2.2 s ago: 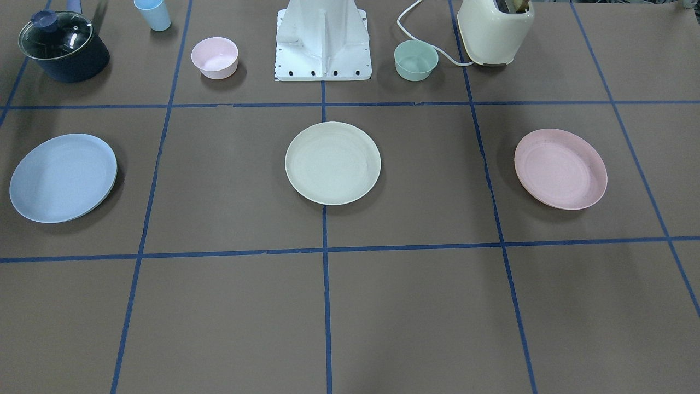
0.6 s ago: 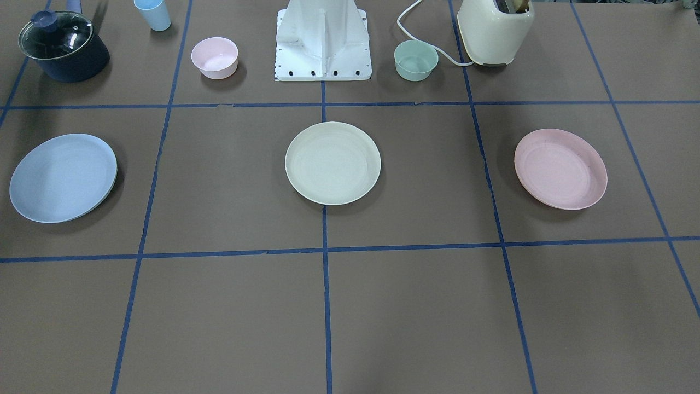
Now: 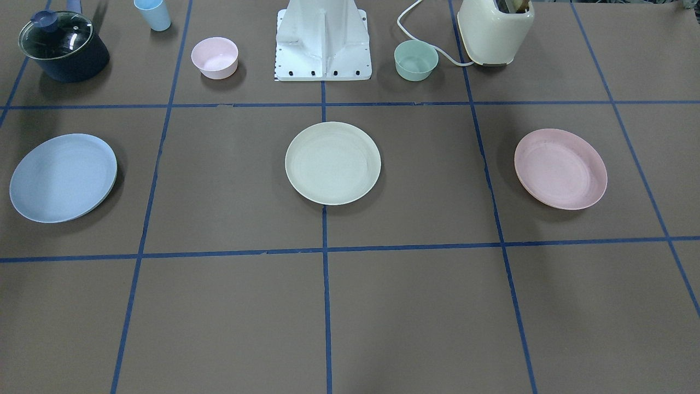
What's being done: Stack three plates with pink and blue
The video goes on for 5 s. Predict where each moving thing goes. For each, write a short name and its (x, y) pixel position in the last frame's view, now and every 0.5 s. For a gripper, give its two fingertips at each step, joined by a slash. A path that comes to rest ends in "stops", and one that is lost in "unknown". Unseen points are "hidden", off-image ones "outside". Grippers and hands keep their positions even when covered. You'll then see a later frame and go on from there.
pink plate: (560, 169) (560, 169) (560, 169) (561, 169) (562, 169) (559, 162) (529, 156) (458, 153) (386, 149) (362, 153) (345, 158)
robot's left gripper: outside outside/(687, 168) (655, 176)/(619, 161) (628, 174)/(595, 163) (617, 174)/(598, 168) (605, 172)/(603, 171) (590, 169)/(589, 168) (542, 169)/(540, 168) (435, 158)/(434, 157) (391, 149)/(389, 149) (390, 157)/(382, 155)

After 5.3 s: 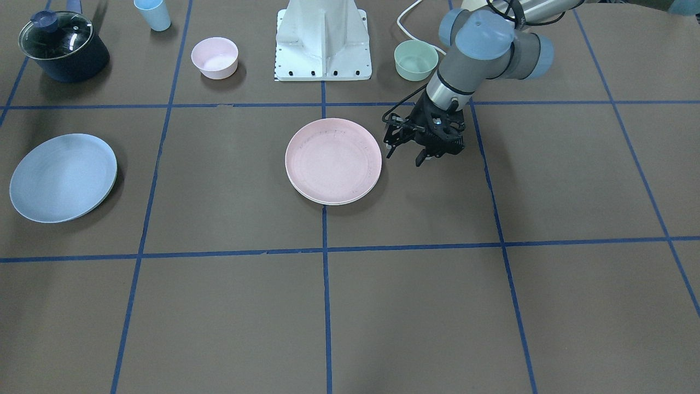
blue plate: (63, 177) (63, 177) (63, 177) (64, 177) (77, 183) (111, 199) (145, 215) (220, 193) (303, 162) (328, 158) (332, 159)
robot's left gripper: (416, 162)/(391, 154) (486, 161)/(448, 147) (495, 159)/(457, 143) (495, 158)/(457, 143) (495, 158)/(457, 143) (498, 158)/(460, 143) (566, 162)/(525, 144) (663, 162)/(618, 149) outside/(657, 153) (695, 158)/(651, 150) (693, 157)/(650, 149)
robot's right gripper: outside (13, 170)/outside (27, 168)/outside (32, 176)/(15, 180) (29, 180)/(23, 181) (43, 192)/(39, 193) (85, 223)/(84, 224) (181, 220)/(180, 220) (254, 169)/(252, 170) (289, 151)/(285, 152) (304, 156)/(273, 161)

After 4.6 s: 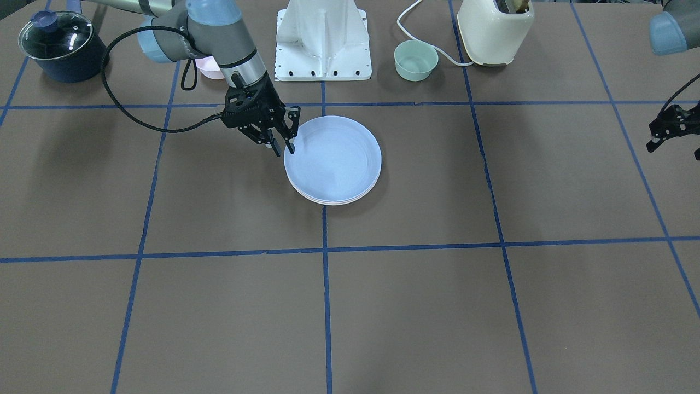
robot's left gripper: (694, 157)/(650, 149) (693, 156)/(650, 148) outside/(671, 139) outside outside outside outside outside outside outside outside
robot's right gripper: (295, 150)/(284, 153) (295, 163)/(257, 168) (172, 203)/(122, 213) (4, 208)/outside outside outside stops

